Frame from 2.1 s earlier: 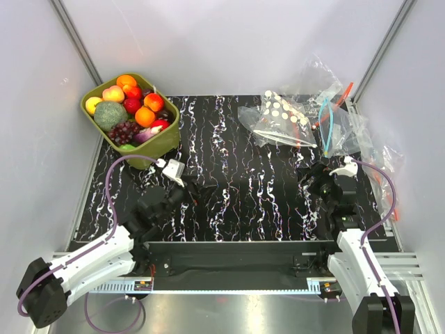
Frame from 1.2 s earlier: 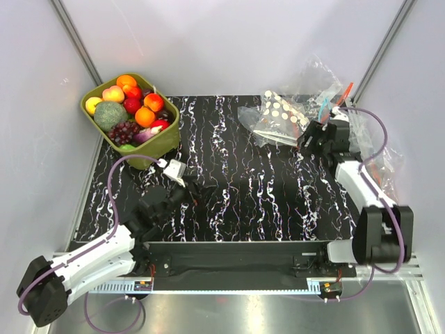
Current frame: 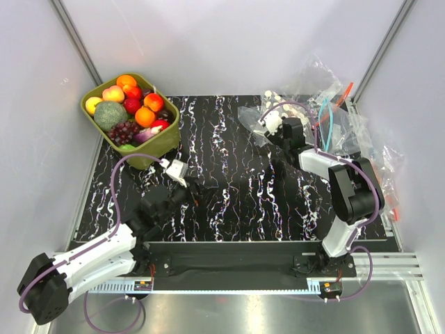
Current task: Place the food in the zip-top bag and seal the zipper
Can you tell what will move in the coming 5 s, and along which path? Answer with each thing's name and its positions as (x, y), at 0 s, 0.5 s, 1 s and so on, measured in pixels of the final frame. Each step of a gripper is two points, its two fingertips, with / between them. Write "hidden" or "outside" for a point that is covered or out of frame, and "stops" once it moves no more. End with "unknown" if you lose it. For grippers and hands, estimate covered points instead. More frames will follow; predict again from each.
polka-dot zip-top bag: (282, 122) (274, 122) (266, 122) (256, 149) (245, 175) (239, 181) (237, 184) (238, 184) (237, 181) (235, 179) (234, 177)
robot's left gripper: (198, 178)/(217, 187) (198, 178)/(217, 187) (198, 178)/(217, 187) (199, 179)/(217, 187) (203, 182)/(221, 190) (210, 183)/(223, 190) (220, 186)/(220, 186) stops
robot's right gripper: (280, 138)/(288, 130) (286, 132)/(287, 130) (277, 128)/(277, 128) (251, 154)/(251, 154) (231, 178)/(231, 178) (228, 181)/(228, 181) (227, 188)/(227, 188) (228, 193)/(239, 191) (222, 190)/(246, 188) (218, 190)/(229, 189) (222, 190)/(232, 189)

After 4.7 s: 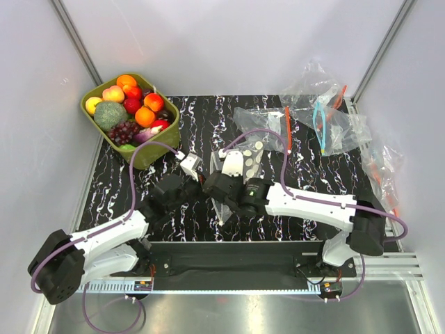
polka-dot zip-top bag: (235, 177) (232, 176) (232, 177) (251, 176) (258, 177) (259, 180) (266, 179) stops
robot's left gripper: (219, 184)/(219, 184) (220, 184)/(220, 184) (216, 185)/(216, 185) (241, 174)/(241, 174) (226, 180)/(228, 180) (216, 173)/(235, 175) (214, 169)/(232, 170) (154, 135)/(177, 128) (142, 125)/(165, 127) (149, 126)/(164, 130) (147, 122)/(163, 125)
robot's right gripper: (220, 190)/(230, 189) (225, 187)/(232, 186) (249, 177)/(249, 177) (269, 164)/(269, 164) (271, 177)/(271, 177) stops

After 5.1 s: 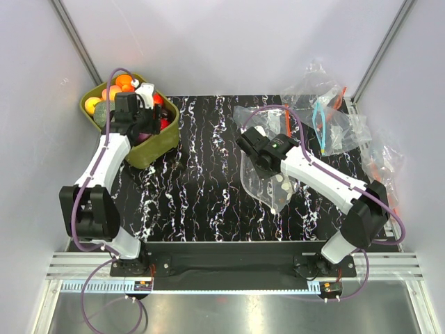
polka-dot zip-top bag: (268, 180) (268, 180) (268, 180) (263, 174) (260, 173) (259, 171) (257, 170) (256, 170) (255, 170) (257, 171) (259, 172)
purple eggplant: (147, 134) (146, 134) hidden (168, 124) (213, 142) (233, 153) (243, 166) (251, 181) (250, 178) (251, 179) (253, 180)
robot's left gripper: (146, 122)/(160, 124) (147, 123)/(153, 124) (146, 115)/(152, 117) (162, 113)/(167, 114) (206, 132)/(209, 134) (225, 140)/(227, 142) (242, 153)/(245, 154) (247, 156)/(258, 162) (198, 126)/(221, 129) (144, 112)/(169, 110) (144, 122)/(167, 122)
robot's right gripper: (269, 174)/(269, 174) (269, 174)/(269, 174) (269, 173)/(269, 173) (265, 168)/(265, 168) (263, 167)/(263, 167) (263, 164)/(263, 164) (261, 164)/(261, 164) (262, 161)/(262, 161) (264, 160)/(264, 160) (265, 162)/(265, 162) (265, 165)/(265, 165)

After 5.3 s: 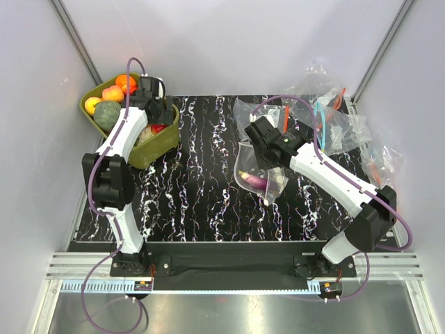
purple eggplant: (254, 181) (254, 181) (255, 182) (255, 182) (255, 181) (251, 177) (250, 177) (250, 178) (247, 178) stops
red apple: (160, 127) (160, 126) (159, 126) (159, 123) (162, 119) (188, 127) (220, 148) (242, 164) (253, 168) (266, 177) (266, 178)
robot's left gripper: (147, 123)/(167, 123) (146, 123)/(167, 122) (147, 125)/(168, 124) (153, 126)/(168, 124) (149, 115)/(164, 112) (176, 126)/(189, 124) (220, 152)/(231, 154) (233, 163)/(244, 165) (234, 160)/(252, 163) (218, 156)/(239, 161) (161, 123)/(186, 120)

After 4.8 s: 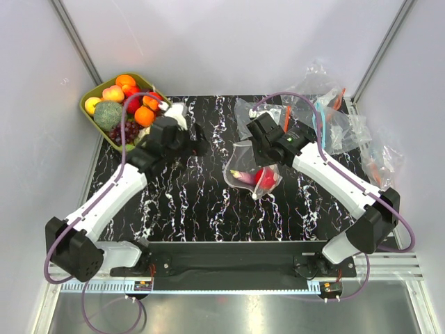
red apple: (266, 178) (266, 179) (266, 180) (266, 180) (266, 180) (260, 176) (259, 176) (255, 178) (254, 178) (256, 178) (262, 180)
orange: (145, 116) (145, 116) (145, 116) (146, 116) (147, 115) (161, 111) (206, 149) (233, 166) (240, 160) (239, 170) (243, 178)
robot's left gripper: (186, 144)/(209, 144) (137, 101)/(163, 100) (131, 112)/(154, 115) (135, 115)/(155, 118) (142, 117)/(159, 118) (154, 108)/(169, 108) (203, 145)/(214, 151) (230, 165)/(243, 173) (235, 156)/(250, 162) (229, 153)/(250, 160) (212, 147)/(235, 154)

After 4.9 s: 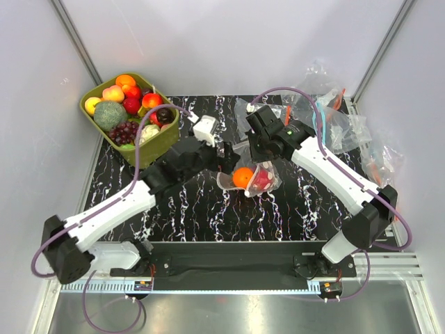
polka-dot zip-top bag: (250, 171) (251, 172) (251, 172) (252, 173) (236, 168) (237, 165) (258, 167) (254, 168) stops
purple eggplant: hidden (248, 173) (249, 174) (250, 174) (221, 170) (225, 167) (256, 165) (251, 168) stops
red apple: (262, 180) (263, 180) (263, 180) (264, 181) (228, 187) (231, 189) (274, 183) (268, 184) stops
orange: (243, 177) (244, 179) (245, 180) (246, 181) (232, 172) (236, 163) (265, 154) (259, 157) stops
robot's left gripper: (216, 148)/(239, 155) (203, 174)/(223, 179) (210, 186)/(225, 188) (225, 187)/(225, 187) (228, 152)/(228, 152) (223, 157)/(223, 157) (219, 164)/(227, 165) (180, 138)/(202, 137) (141, 99)/(165, 94) (141, 107)/(162, 104) (145, 110)/(161, 107)
robot's right gripper: (255, 159)/(255, 159) (255, 160)/(255, 160) (256, 161)/(256, 161) (255, 161)/(255, 161) (256, 166)/(256, 166) (261, 162)/(261, 162) (268, 153)/(268, 153) (265, 154)/(265, 154) stops

